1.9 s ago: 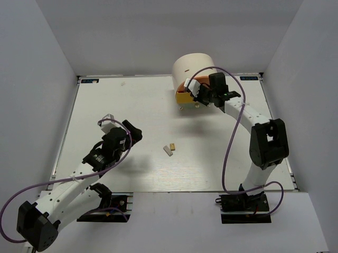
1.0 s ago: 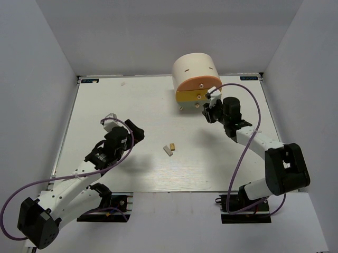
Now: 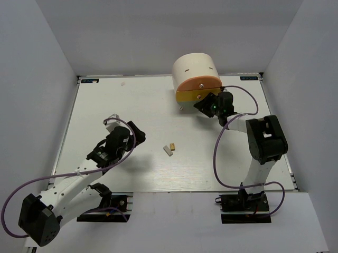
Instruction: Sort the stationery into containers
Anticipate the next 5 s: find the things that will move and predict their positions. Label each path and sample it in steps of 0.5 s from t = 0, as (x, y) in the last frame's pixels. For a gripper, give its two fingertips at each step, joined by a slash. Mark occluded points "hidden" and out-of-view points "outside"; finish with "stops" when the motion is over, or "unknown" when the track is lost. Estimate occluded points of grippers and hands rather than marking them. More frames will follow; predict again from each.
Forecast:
cream rounded drawer organizer: (196, 81) (196, 81) (196, 81) (197, 81) (200, 89) stops
grey-green drawer with knob: (196, 104) (196, 104) (196, 104) (197, 105) (201, 113) (201, 113) (201, 113) (202, 114) stops
robot's left gripper: (130, 141)/(144, 133) (133, 139)/(148, 132) (135, 137)/(149, 130) (139, 136)/(153, 129) (151, 140)/(165, 134) (167, 120)/(181, 117) (173, 112)/(186, 110) (175, 110)/(189, 108) (175, 110)/(189, 108) (170, 115)/(184, 113) (164, 129)/(171, 127)
robot's right gripper: (195, 105)/(199, 109) (196, 105)/(200, 108) (196, 104)/(199, 107) (197, 105)/(198, 107) (200, 116)/(202, 118) (200, 116)/(202, 118) (200, 116)/(202, 118) (200, 119)/(202, 121) (199, 121)/(204, 126) (199, 126)/(205, 131) (199, 126)/(201, 125)

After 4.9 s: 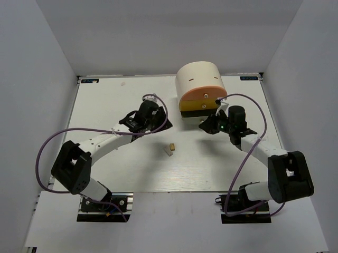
small yellow eraser: (172, 147) (172, 147) (172, 147) (172, 147) (172, 146) (176, 137) (193, 124) (209, 119) (210, 115) hidden hidden
robot's left gripper: (165, 127)/(172, 125) (157, 140)/(168, 136) (144, 149)/(157, 145) (141, 152)/(154, 149) (141, 152)/(154, 150) (148, 147)/(161, 148) (153, 145)/(166, 148) (155, 145)/(168, 147) (158, 145)/(170, 144) (159, 145)/(172, 144) (161, 143)/(174, 142)
robot's right gripper: (199, 126)/(200, 125) (192, 148)/(192, 136) (181, 150)/(176, 139) (175, 153)/(171, 142) (173, 147)/(172, 143) (178, 137)/(177, 132) (194, 125)/(196, 120) (210, 119)/(214, 117) (211, 115)/(215, 114) (212, 109)/(216, 108) (209, 111)/(217, 109)

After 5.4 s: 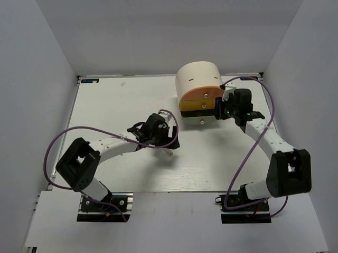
grey-white eraser: (168, 151) (168, 151) hidden hidden hidden hidden hidden (196, 174) (196, 174) (195, 173) (192, 165)
robot's left gripper: (165, 142)/(179, 145) (162, 140)/(174, 149) (165, 144)/(175, 154) (168, 146)/(175, 153) (171, 144)/(177, 149) (180, 128)/(187, 131) (184, 113)/(194, 115) (167, 129)/(181, 131) (159, 141)/(173, 141) (156, 141)/(171, 141) (155, 140)/(170, 140)
robot's right gripper: (213, 112)/(218, 111) (219, 117)/(225, 115) (221, 116)/(228, 115) (221, 118)/(228, 117) (220, 119)/(233, 117) (222, 121)/(235, 119) (221, 122)/(234, 120) (209, 162)/(210, 151) (202, 176)/(198, 164) (196, 170)/(195, 166) (197, 164)/(196, 161)

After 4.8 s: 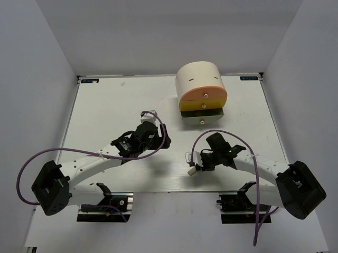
grey-white eraser: (193, 171) (193, 147) (196, 123) (195, 111) (194, 109) hidden hidden hidden hidden hidden hidden
robot's right gripper: (197, 169)/(196, 166) (197, 148)/(198, 145) (200, 123)/(202, 120) (199, 112)/(201, 109) (198, 111)/(201, 106) (199, 114)/(199, 114) (198, 124)/(198, 124) (200, 117)/(200, 117) (198, 113)/(198, 113) (198, 113)/(198, 113) (194, 120)/(203, 107)

